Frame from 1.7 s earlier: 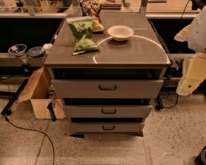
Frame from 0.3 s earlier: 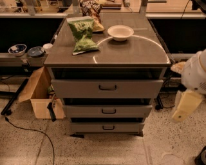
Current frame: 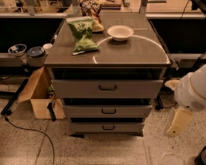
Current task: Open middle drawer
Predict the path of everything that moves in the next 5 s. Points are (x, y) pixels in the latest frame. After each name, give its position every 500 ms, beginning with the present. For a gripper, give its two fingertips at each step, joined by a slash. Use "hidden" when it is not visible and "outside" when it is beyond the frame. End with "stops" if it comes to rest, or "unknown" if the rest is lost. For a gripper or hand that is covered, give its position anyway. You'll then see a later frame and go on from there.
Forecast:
robot gripper: (165, 84)/(167, 135) (153, 99)/(160, 151) (149, 104)/(158, 156) (149, 104)/(157, 155) (146, 102)/(153, 149) (142, 100)/(148, 141) (137, 99)/(143, 135) (137, 100)/(140, 136) (134, 102)/(135, 135) (129, 102)/(130, 135) (126, 102)/(126, 134)

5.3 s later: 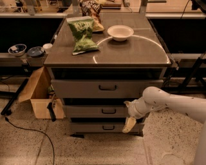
gray drawer with black handle: (108, 110) (108, 110) (108, 110) (108, 110) (108, 110) (107, 110) (107, 111) (107, 113) (107, 113) stops
robot gripper: (124, 102)/(124, 132) (124, 102)/(123, 131) (122, 100)/(122, 128) (121, 99)/(120, 126) (120, 101)/(118, 128) (120, 103)/(117, 123) (119, 105)/(117, 115) (118, 110)/(117, 119) (118, 110)/(117, 120) (118, 112)/(117, 122) (118, 113)/(117, 123)

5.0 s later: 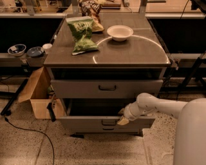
gray drawer with black handle: (107, 114) (107, 116) (107, 118) (107, 118) (108, 121) (108, 121) (108, 123) (108, 123) (108, 124) (108, 125) (108, 126)
robot gripper: (118, 113)/(117, 123) (118, 117)/(117, 126) (118, 121)/(118, 129) (118, 122)/(118, 131) (119, 127)/(118, 137) (119, 128)/(119, 138) (119, 131)/(119, 141) (119, 132)/(119, 142) (120, 134)/(119, 144) (120, 136)/(119, 146) (120, 138)/(119, 148)

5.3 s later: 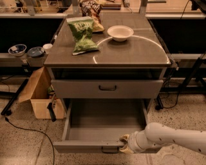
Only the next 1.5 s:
robot gripper: (120, 139)/(119, 150) (120, 139)/(119, 150) (119, 140)/(119, 151) (123, 132)/(122, 161)

